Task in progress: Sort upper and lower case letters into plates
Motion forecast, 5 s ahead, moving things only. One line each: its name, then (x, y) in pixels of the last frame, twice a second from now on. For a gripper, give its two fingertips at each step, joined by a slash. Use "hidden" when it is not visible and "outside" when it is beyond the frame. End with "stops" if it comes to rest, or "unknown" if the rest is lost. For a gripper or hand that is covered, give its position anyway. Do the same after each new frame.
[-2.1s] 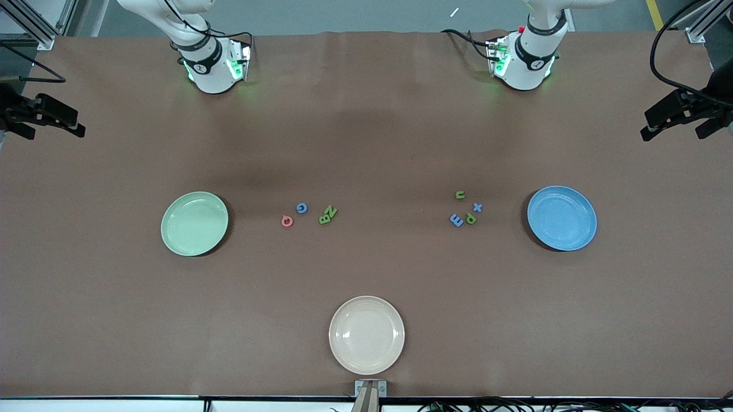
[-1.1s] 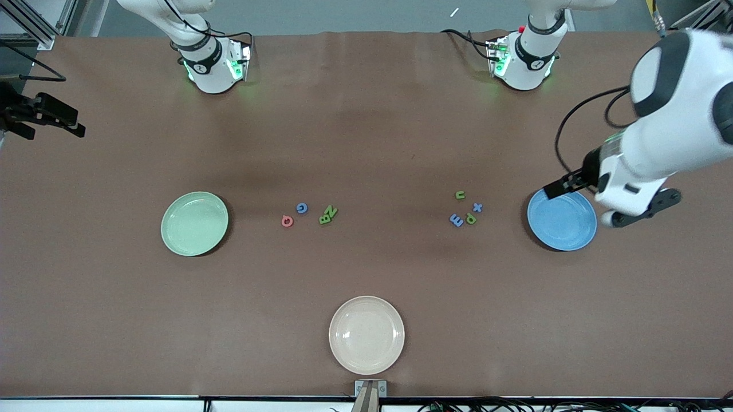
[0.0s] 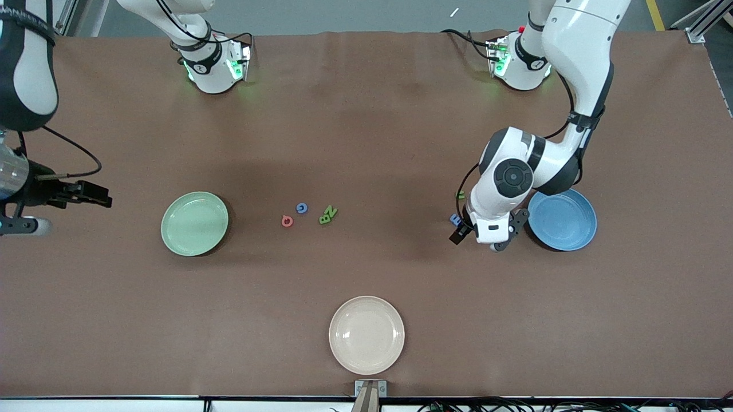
robot's left gripper: (456, 237)/(474, 213) (451, 234)/(468, 211) (448, 235)/(463, 214) (448, 232)/(458, 218) (450, 229)/(455, 222) (464, 228)/(469, 221) (532, 216)/(540, 211) (551, 213)/(559, 211) (548, 209)/(556, 207) (545, 210)/(559, 206) (522, 220)/(553, 217)
robot's right gripper: (69, 203)/(110, 202) (106, 207)/(138, 220) (194, 218)/(218, 240) (244, 225)/(265, 248) (256, 223)/(275, 244) (272, 218)/(289, 238) (284, 213)/(300, 234) (286, 212)/(302, 232) (285, 212)/(302, 231) (281, 212)/(298, 230) (283, 213)/(296, 227)

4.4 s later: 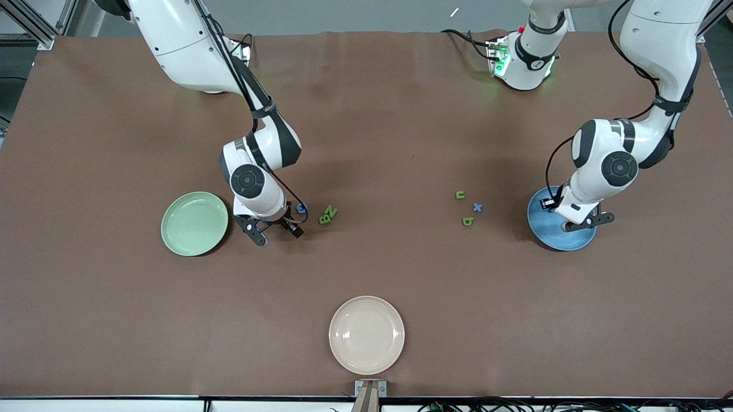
robot's left gripper: (547, 209)/(557, 206) (528, 217)/(558, 213) (489, 232)/(520, 227) (449, 231)/(477, 225) (455, 227)/(480, 223) (456, 223)/(477, 219) (457, 223)/(474, 220) (460, 222)/(471, 220) (470, 224)/(482, 221) (523, 217)/(535, 216) (561, 214)/(573, 214)
robot's right gripper: (280, 212)/(298, 231) (282, 212)/(297, 228) (286, 216)/(294, 225) (263, 212)/(273, 221) (198, 215)/(209, 223) (191, 215)/(201, 223) (198, 214)/(208, 221) (200, 214)/(212, 222) (185, 213)/(210, 230) (257, 213)/(275, 236) (289, 208)/(301, 234)

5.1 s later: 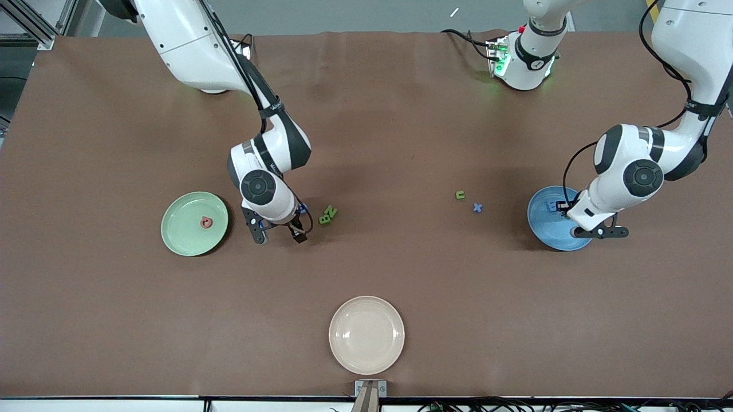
blue letter G: (301, 208) (301, 208) (301, 208) (301, 208) (301, 208) hidden hidden hidden hidden (195, 204) (135, 207)
robot's left gripper: (563, 214)/(576, 214) (564, 212)/(576, 213) (558, 214)/(579, 215) (540, 214)/(572, 217) (494, 217)/(525, 219) (475, 226)/(503, 227) (471, 221)/(495, 223) (470, 215)/(492, 217) (475, 211)/(495, 213) (471, 209)/(490, 210) (473, 209)/(486, 210)
robot's right gripper: (292, 207)/(303, 233) (282, 192)/(292, 219) (284, 196)/(295, 222) (292, 196)/(303, 221) (295, 199)/(305, 220) (299, 207)/(304, 217) (299, 207)/(303, 215) (287, 200)/(292, 209) (246, 201)/(253, 209) (185, 202)/(192, 211) (128, 203)/(134, 211)

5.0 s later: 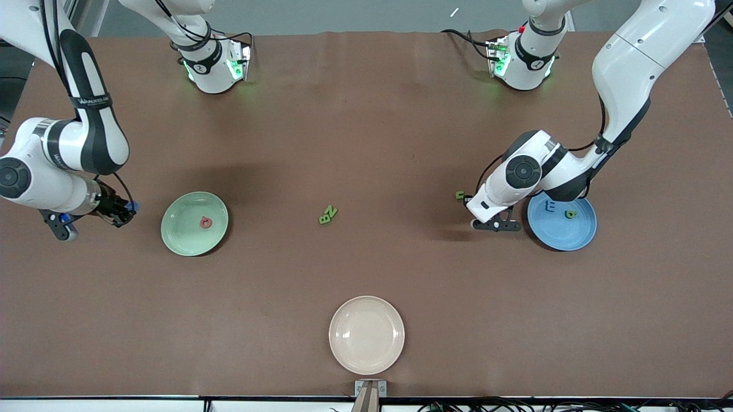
blue letter G: (132, 207) (175, 211) (190, 214) hidden hidden (196, 215) stops
robot's left gripper: (473, 209)/(486, 210) (475, 209)/(483, 209) (481, 213)/(489, 213) (517, 219)/(525, 218) (550, 220)/(558, 220) (559, 226)/(567, 226) (564, 229)/(573, 229) (566, 231)/(575, 231) (563, 232)/(580, 232) (535, 230)/(567, 229) (480, 216)/(510, 211)
robot's right gripper: (130, 203)/(136, 212) (174, 210)/(179, 219) (187, 209)/(192, 217) (187, 204)/(195, 219) (199, 196)/(213, 222) (281, 200)/(294, 228) (321, 206)/(332, 233) (323, 210)/(332, 231) stops

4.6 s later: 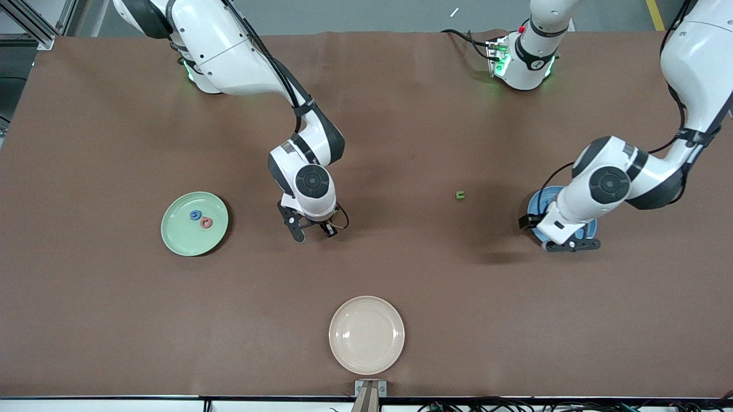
robot's left gripper: (526, 228)/(557, 226) (470, 213)/(500, 209) (449, 211)/(478, 207) (445, 205)/(473, 201) (449, 200)/(472, 197) (451, 200)/(468, 197) (454, 199)/(466, 197) (455, 198)/(465, 197) (473, 212)/(481, 210) (524, 223)/(532, 222) (552, 223)/(561, 222)
robot's right gripper: (321, 213)/(329, 229) (321, 214)/(329, 229) (324, 219)/(327, 226) (309, 214)/(313, 220) (233, 203)/(239, 210) (170, 205)/(175, 212) (176, 206)/(181, 212) (214, 207)/(218, 213) (212, 206)/(216, 211) (209, 204)/(215, 209) (197, 198)/(209, 211)

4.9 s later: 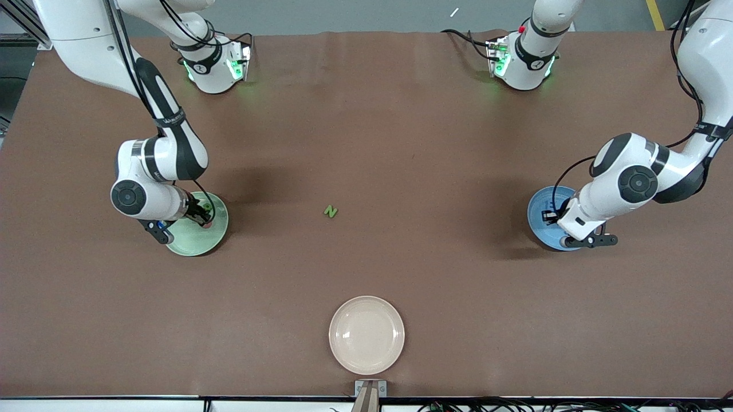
green letter N: (331, 212) (331, 212) (331, 212) hidden hidden hidden (331, 212) (331, 212) (331, 212) (331, 212) (316, 214)
robot's left gripper: (549, 223)/(557, 222) (553, 223)/(561, 223) (552, 226)/(561, 226) (547, 229)/(573, 228) (549, 234)/(580, 232) (549, 242)/(580, 239) (528, 245)/(558, 242) (531, 238)/(564, 234) (574, 207)/(612, 202) (594, 188)/(634, 184) (623, 166)/(668, 162)
robot's right gripper: (199, 201)/(209, 210) (186, 191)/(208, 215) (242, 190)/(260, 217) (292, 198)/(304, 225) (319, 203)/(338, 226) (326, 208)/(348, 225) (323, 205)/(347, 219) (328, 202)/(351, 216) (328, 203)/(350, 215) (327, 203)/(347, 213) (328, 206)/(337, 211)

